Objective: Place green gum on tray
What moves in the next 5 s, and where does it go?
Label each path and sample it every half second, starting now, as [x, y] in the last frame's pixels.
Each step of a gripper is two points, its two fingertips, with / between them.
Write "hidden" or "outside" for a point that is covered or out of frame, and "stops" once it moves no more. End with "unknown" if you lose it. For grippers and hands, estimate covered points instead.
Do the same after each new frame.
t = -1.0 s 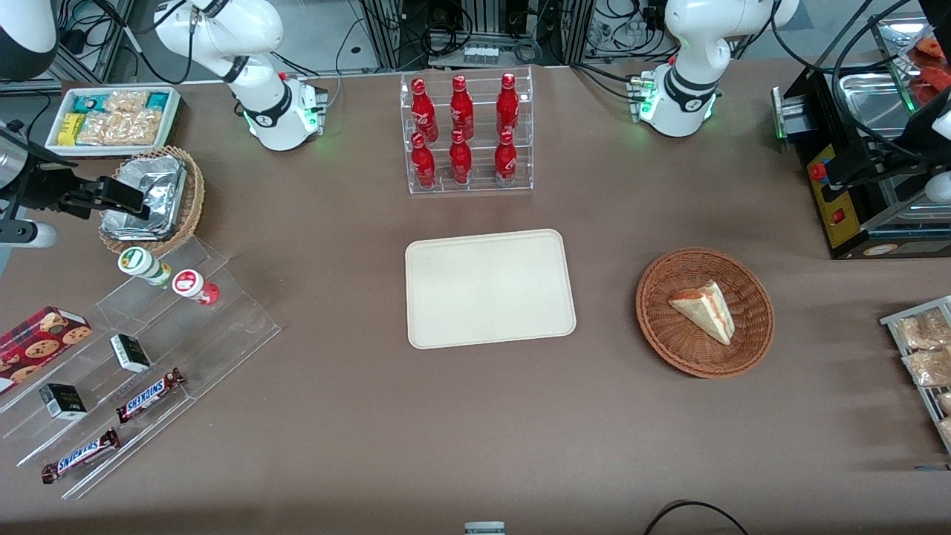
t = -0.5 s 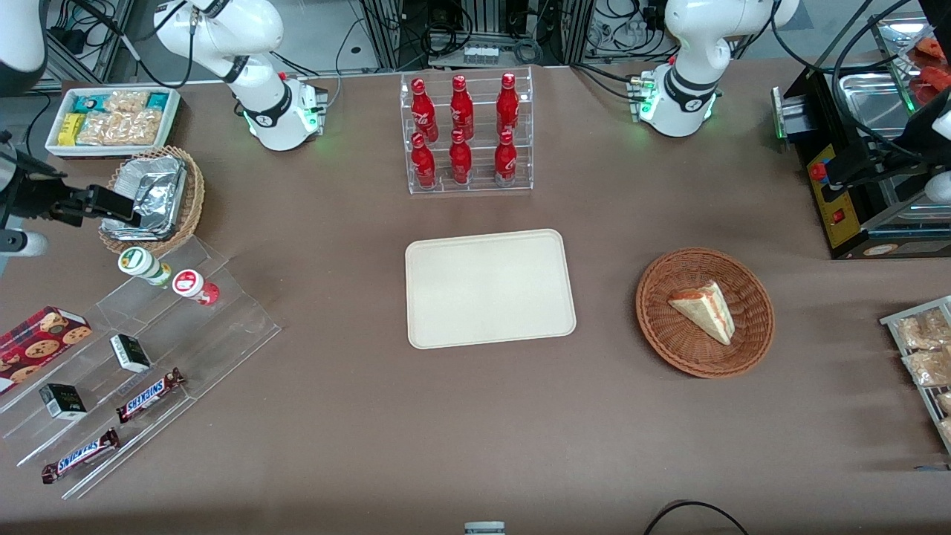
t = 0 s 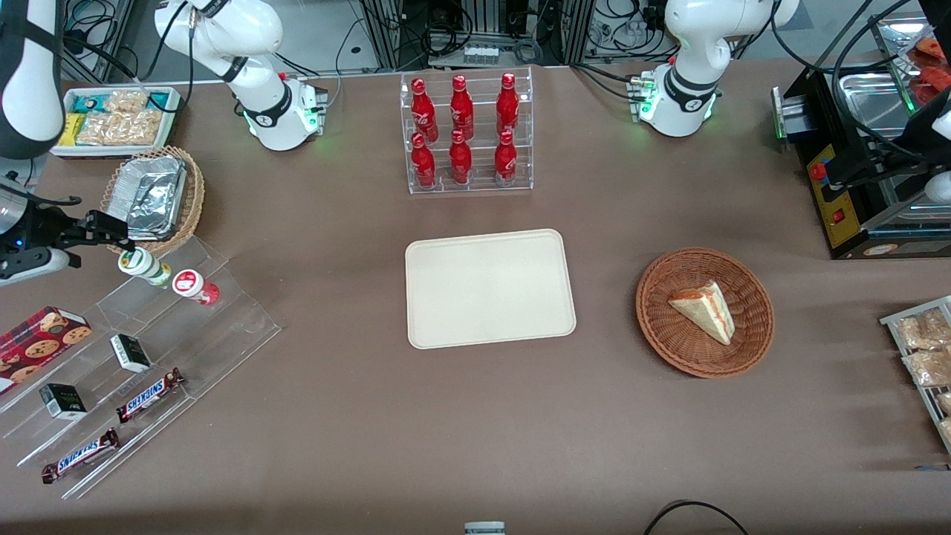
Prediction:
green gum canister: [144, 266] [144, 266] [144, 266] [144, 266] [144, 266] [142, 263] [160, 245] [245, 238] hidden hidden hidden
gripper: [82, 263]/[132, 248] [98, 274]/[144, 251] [109, 269]/[151, 247] [116, 272]/[158, 250] [122, 272]/[160, 251] [129, 271]/[155, 256] [127, 247]/[154, 231] [220, 239]/[249, 227] [362, 244]/[391, 241] [446, 263]/[472, 264] [477, 273]/[500, 275]

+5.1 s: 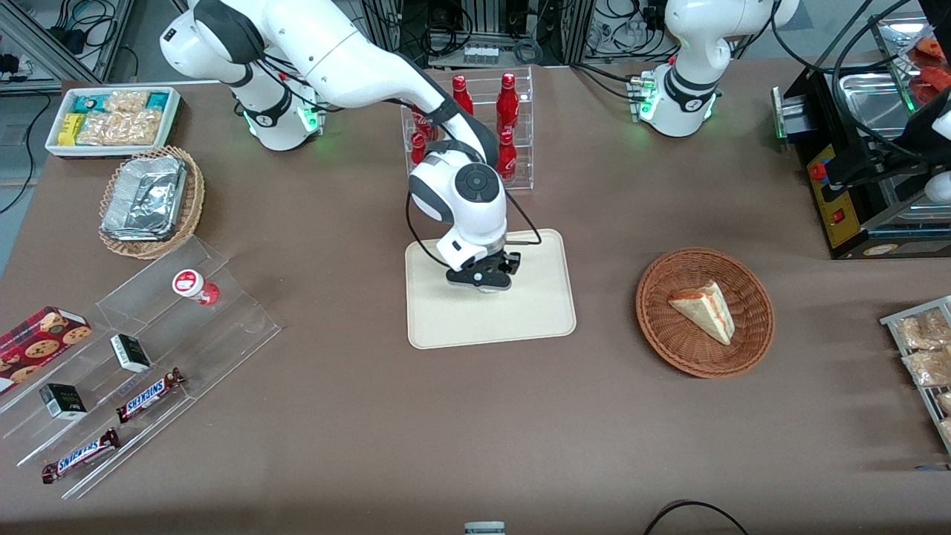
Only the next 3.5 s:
gripper: [477, 274]/[501, 277] [473, 275]/[503, 278] [466, 283]/[505, 288] [426, 278]/[470, 283] [279, 234]/[333, 234] [160, 200]/[214, 200] [98, 196]/[151, 195] [81, 203]/[134, 202]

